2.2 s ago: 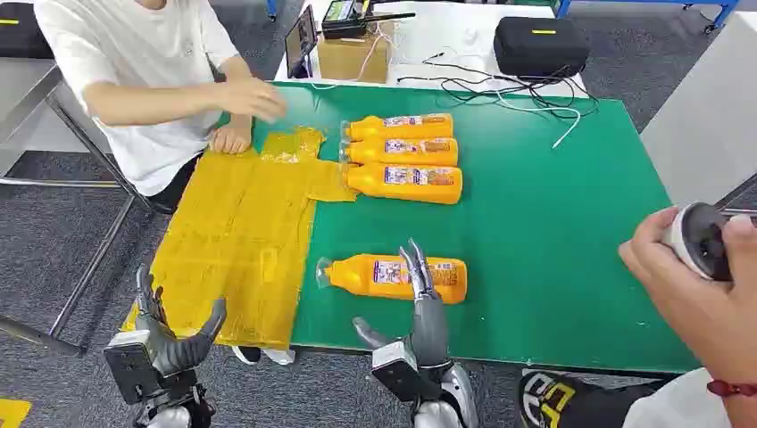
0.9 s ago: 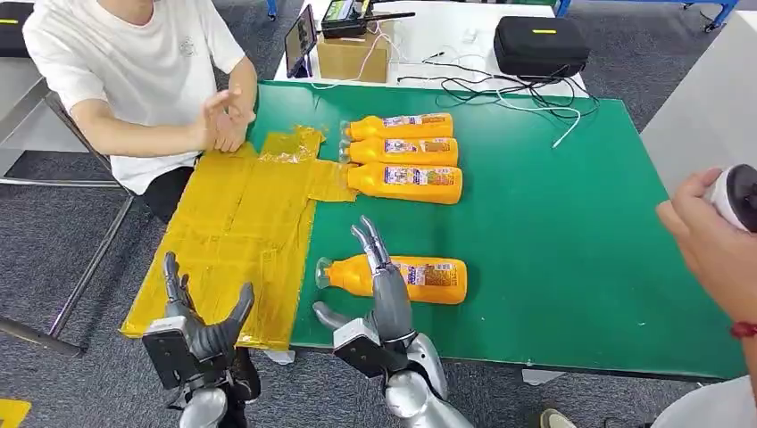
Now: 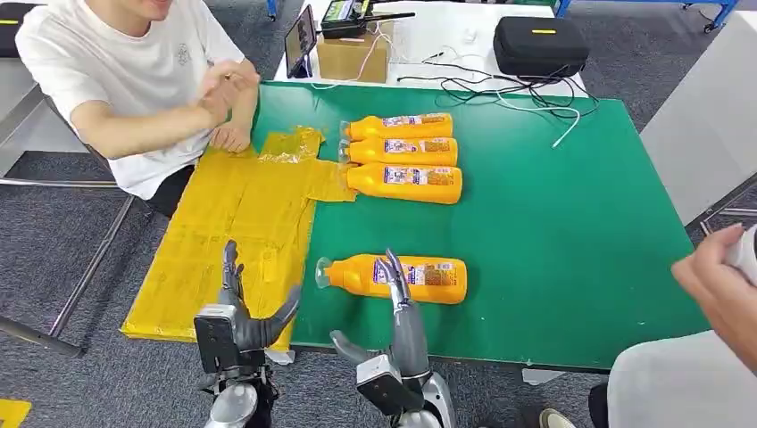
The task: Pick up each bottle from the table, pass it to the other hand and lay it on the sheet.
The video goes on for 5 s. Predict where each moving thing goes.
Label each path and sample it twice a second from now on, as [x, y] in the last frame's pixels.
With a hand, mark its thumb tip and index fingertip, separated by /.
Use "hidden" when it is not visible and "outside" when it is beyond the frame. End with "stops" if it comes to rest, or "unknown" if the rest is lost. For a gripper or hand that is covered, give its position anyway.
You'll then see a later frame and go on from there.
orange detergent bottle: [396, 278] [396, 278] [396, 278] [396, 278] [396, 278] [388, 272] [380, 265] [371, 259] [357, 276] [343, 292] [322, 309]
left robot hand: [297, 287]/[232, 242] [329, 298]/[266, 245] [341, 304]/[278, 247] [342, 306]/[280, 248] [344, 309]/[283, 248] [330, 302]/[267, 248] [315, 295]/[251, 248] [300, 288]/[235, 248] [309, 298]/[248, 247] [318, 308]/[260, 246] [331, 309]/[292, 249]
right robot hand: [334, 335]/[381, 259] [367, 328]/[403, 256] [398, 311]/[422, 244] [408, 305]/[425, 241] [408, 306]/[425, 242] [403, 305]/[416, 248] [397, 305]/[408, 254] [392, 304]/[400, 260] [378, 324]/[386, 274] [365, 345]/[372, 287] [350, 351]/[345, 301]
seated person's left-side hand: [225, 78]/[250, 71] [270, 118]/[284, 118] [277, 124]/[293, 128] [273, 126]/[289, 131] [271, 130]/[285, 134] [267, 128]/[281, 132] [264, 126]/[277, 130] [260, 124]/[273, 128] [257, 123]/[270, 127] stops
seated person's right-side hand: [213, 134]/[216, 147] [243, 130]/[254, 139] [251, 130]/[267, 137] [251, 131]/[266, 138] [251, 131]/[263, 141] [248, 131]/[259, 141] [244, 130]/[255, 141] stops
operator's left hand with red bracelet: [755, 242]/[739, 227] [755, 274]/[737, 260] [755, 284]/[747, 267] [755, 269]/[752, 250] [755, 244]/[751, 225] [755, 255]/[751, 236] [755, 266]/[752, 248] [755, 278]/[752, 259] outside outside outside
operator's right hand: outside [743, 121]/[708, 93] [725, 128]/[695, 102] [711, 130]/[690, 103] [708, 124]/[698, 95] outside outside outside outside outside outside

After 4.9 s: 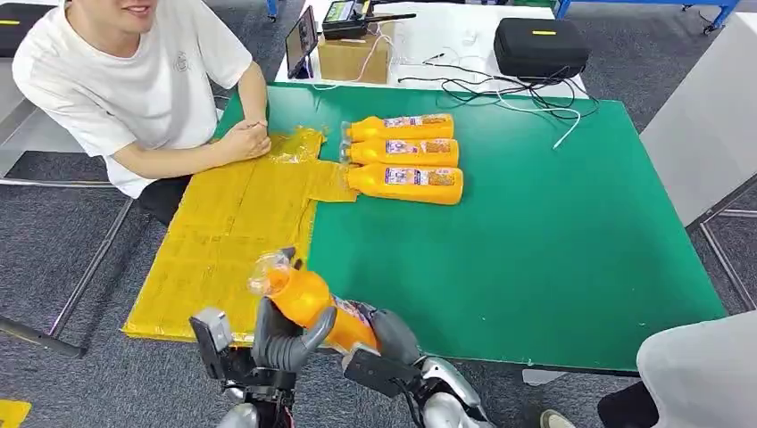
orange detergent bottle: [322, 310] [321, 308] [316, 305] [299, 291] [279, 269] [252, 248] [239, 253] [254, 258] [274, 262] [268, 259] [261, 244]
orange detergent bottle: [402, 183] [402, 183] [402, 183] [402, 183] [402, 183] [402, 183] [402, 183] [402, 183] [413, 189] [415, 242] [416, 284]
left robot hand: [331, 310]/[291, 248] [331, 307]/[300, 252] [336, 306]/[321, 265] [331, 296]/[305, 261] [316, 275]/[280, 232] [280, 268]/[272, 216] [274, 271]/[270, 220] [296, 270]/[291, 219] [319, 267]/[312, 223] [321, 250]/[282, 192] [311, 240]/[240, 173]
right robot hand: [351, 351]/[345, 303] [347, 350]/[342, 296] [345, 349]/[336, 294] [317, 342]/[328, 254] [356, 307]/[393, 219] [434, 285]/[452, 206] [438, 287]/[451, 209] [435, 290]/[447, 215] [433, 291]/[445, 219] [431, 293]/[445, 221] [430, 296]/[445, 226]
seated person's left-side hand: [253, 123]/[267, 128] [254, 124]/[269, 129] [254, 119]/[269, 124] [254, 119]/[268, 123] [252, 122]/[266, 127] [248, 119]/[262, 125] [245, 115]/[259, 119] [282, 103]/[300, 108] [386, 183]/[421, 176] [366, 226]/[401, 215] [333, 244]/[365, 234]
seated person's right-side hand: [240, 129]/[250, 141] [240, 129]/[250, 141] [240, 125]/[250, 138] [239, 124]/[249, 137] [237, 126]/[246, 139] [230, 120]/[234, 133] [228, 114]/[227, 124] [216, 116]/[221, 128] [222, 115]/[218, 125] [212, 119]/[213, 129] [199, 120]/[204, 131]
operator's left hand with red bracelet: outside outside outside [752, 297]/[731, 278] [704, 197]/[632, 177] [567, 158]/[514, 166] [580, 164]/[528, 173] [636, 147]/[583, 150] [748, 78]/[698, 60] outside outside

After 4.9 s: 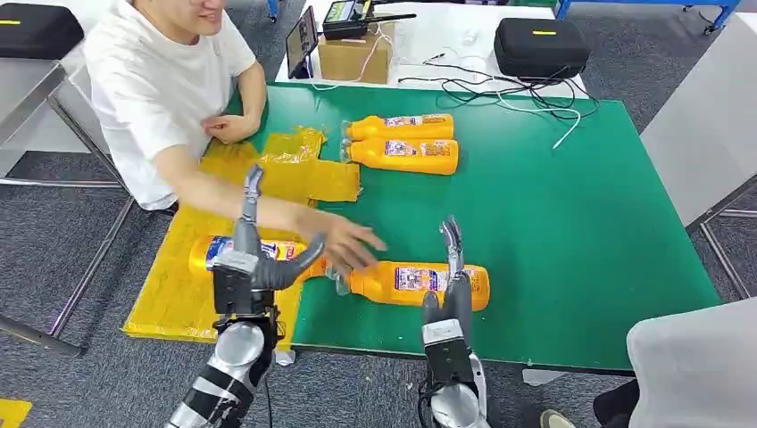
orange detergent bottle: [263, 257] [252, 194] [245, 167] stops
orange detergent bottle: [416, 284] [415, 285] [414, 284] [413, 282] [406, 271] [386, 271] [382, 260] [408, 222] [321, 269] [272, 298] [252, 304]
left robot hand: [322, 236]/[258, 167] [266, 252]/[167, 197] [254, 262]/[142, 210] [259, 260]/[152, 209] [267, 261]/[168, 210] [290, 266]/[211, 216] [314, 279]/[255, 226] [344, 319]/[296, 254] [355, 330]/[309, 267] [345, 320]/[302, 244] [322, 322]/[297, 257]
right robot hand: [429, 294]/[445, 223] [431, 303]/[448, 236] [448, 311]/[459, 246] [439, 312]/[453, 250] [432, 297]/[444, 242] [414, 303]/[424, 251] [402, 298]/[418, 251] [402, 271]/[439, 225] [357, 312]/[364, 246] [337, 336]/[322, 271] [329, 341]/[304, 278]
seated person's left-side hand: [350, 260]/[386, 246] [262, 182]/[283, 187] [227, 147]/[243, 161] [228, 148]/[244, 162] [228, 148]/[244, 162] [228, 148]/[244, 163] [228, 148]/[244, 163] [228, 148]/[244, 163] [221, 141]/[235, 156] [189, 111]/[206, 125] [134, 4]/[128, 0]
seated person's right-side hand: [203, 122]/[209, 132] [181, 115]/[185, 126] [173, 119]/[174, 131] [181, 144]/[186, 158] [181, 144]/[186, 159] [181, 146]/[186, 159] [181, 147]/[186, 160] [181, 147]/[186, 160] [182, 147]/[186, 160] stops

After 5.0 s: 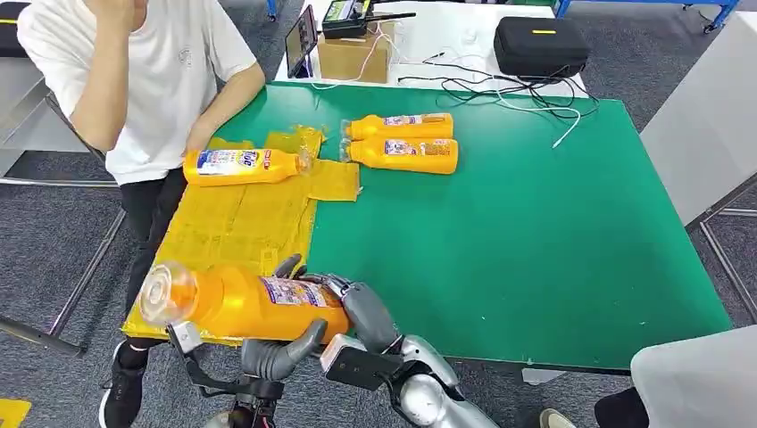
orange detergent bottle: [245, 167] [245, 167] [245, 167] [245, 167] [247, 167] [254, 168] [260, 170] [248, 168] stops
orange detergent bottle: [252, 304] [245, 281] [234, 264] [246, 240] [260, 248] [275, 249] [287, 246] [276, 243] [243, 216] [240, 195] [237, 193]
orange detergent bottle: [401, 155] [401, 155] [401, 155] [401, 155] [414, 173] [415, 230] [408, 298] [400, 299] [400, 299] stops
left robot hand: [322, 322]/[297, 257] [311, 309]/[290, 254] [305, 279]/[274, 238] [280, 259]/[237, 225] [268, 267]/[248, 228] [283, 267]/[270, 223] [308, 253]/[280, 202] [294, 210]/[217, 148] [288, 222]/[183, 156] [310, 283]/[225, 216] [318, 284]/[233, 215]
right robot hand: [329, 341]/[304, 278] [298, 352]/[315, 264] [376, 369]/[401, 242] [438, 354]/[468, 246] [433, 347]/[454, 246] [431, 344]/[448, 244] [432, 344]/[450, 244] [426, 351]/[450, 252] [394, 352]/[422, 263] [461, 320]/[474, 251] [444, 319]/[443, 258]
seated person's left-side hand: [134, 4]/[128, 0] [132, 4]/[124, 0] [161, 4]/[174, 12] [303, 102]/[324, 95] [365, 150]/[400, 146] [385, 219]/[428, 217] [365, 262]/[407, 258] [288, 176]/[305, 173] [200, 199]/[194, 228] [206, 174]/[216, 188] [165, 187]/[175, 217]
operator's left hand with red bracelet: outside outside [755, 242]/[744, 229] [649, 184]/[587, 206] [642, 206]/[588, 218] [688, 175]/[644, 179] [755, 124]/[719, 121] outside outside outside outside

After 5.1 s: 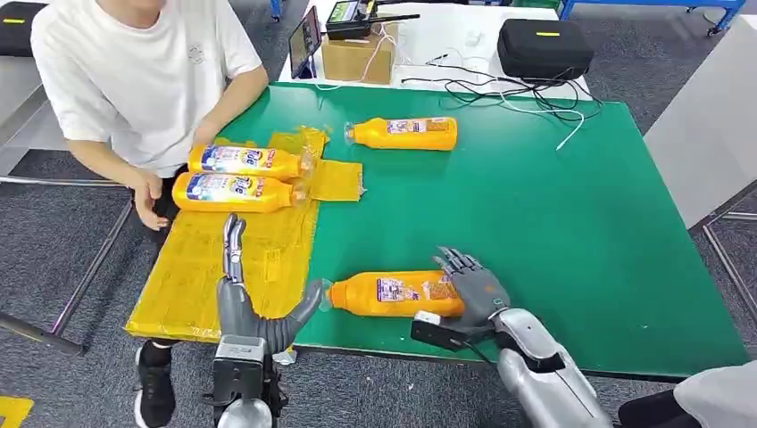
orange detergent bottle: [396, 293] [396, 272] [398, 249] [395, 226] [351, 240] [311, 253] [289, 275] [267, 298] [253, 299] [240, 294] [261, 282]
orange detergent bottle: [402, 134] [402, 134] [402, 134] [402, 134] [402, 134] [402, 134] [402, 134] [402, 134] [402, 134] [402, 134] [418, 173]
left robot hand: [319, 284]/[234, 215] [320, 288]/[243, 223] [322, 297]/[255, 234] [334, 321]/[284, 255] [350, 336]/[311, 258] [341, 323]/[295, 257] [329, 318]/[292, 254] [317, 313]/[289, 251] [303, 307]/[276, 260] [287, 300]/[260, 272] [284, 303]/[259, 253]
right robot hand: [440, 319]/[436, 259] [429, 298]/[431, 249] [419, 281]/[429, 237] [411, 279]/[427, 223] [377, 289]/[387, 230] [339, 309]/[350, 245] [331, 325]/[328, 260] [323, 340]/[305, 275] [369, 351]/[367, 287] [428, 361]/[450, 298] [449, 350]/[452, 287]
seated person's left-side hand: [157, 189]/[167, 222] [174, 181]/[179, 206] [185, 179]/[186, 197] [174, 195]/[173, 218] [173, 196]/[169, 222] [179, 189]/[179, 213] [186, 161]/[191, 180] [194, 133]/[203, 147] [263, 126]/[280, 126] [349, 123]/[373, 108] [372, 174]/[404, 166]
operator's left hand with red bracelet: outside outside outside outside outside outside outside outside outside [712, 252]/[641, 272] [599, 223]/[544, 238]

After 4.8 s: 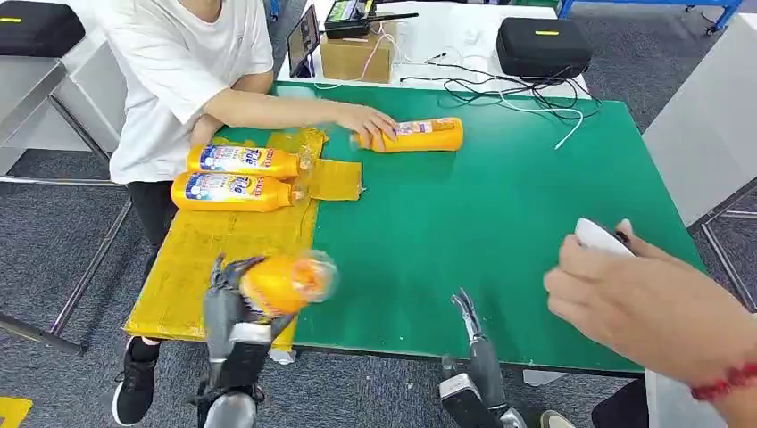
orange detergent bottle: [271, 287] [247, 273] [250, 258] [250, 256] [250, 257] [237, 237] [225, 221] stops
orange detergent bottle: [409, 136] [432, 228] [406, 301] [406, 304] [406, 306] [406, 306] [406, 305] [406, 294] [395, 292] [386, 271] [369, 269]
left robot hand: [296, 311]/[263, 258] [267, 292]/[253, 245] [267, 273]/[258, 232] [273, 274]/[257, 221] [284, 272]/[246, 215] [256, 257]/[174, 200] [253, 267]/[151, 209] [263, 277]/[168, 218] [280, 277]/[189, 214] [290, 279]/[204, 213] [294, 286]/[216, 225]
right robot hand: [447, 358]/[454, 297] [451, 337]/[450, 273] [448, 331]/[446, 265] [452, 327]/[451, 263] [457, 328]/[457, 265] [434, 340]/[439, 269] [454, 319]/[465, 252] [471, 320]/[464, 257] [428, 322]/[420, 255] [411, 297]/[411, 248] [397, 301]/[397, 255]
seated person's left-side hand: [365, 140]/[397, 127] [381, 225]/[414, 225] [355, 285]/[388, 291] [276, 198]/[301, 196] [201, 142]/[221, 137] [193, 185]/[199, 203] [181, 199]/[177, 229] [175, 208]/[168, 232] [177, 209]/[170, 231] [170, 239]/[163, 260] [158, 257]/[153, 279]
operator's left hand with red bracelet: [623, 223]/[568, 240] [563, 221]/[507, 234] [585, 210]/[512, 228] [678, 212]/[618, 200] [755, 236]/[743, 225] outside outside outside outside outside outside
operator's right hand: outside outside outside outside outside outside outside [755, 148]/[736, 127] [755, 177]/[718, 157] [754, 183]/[726, 156] outside

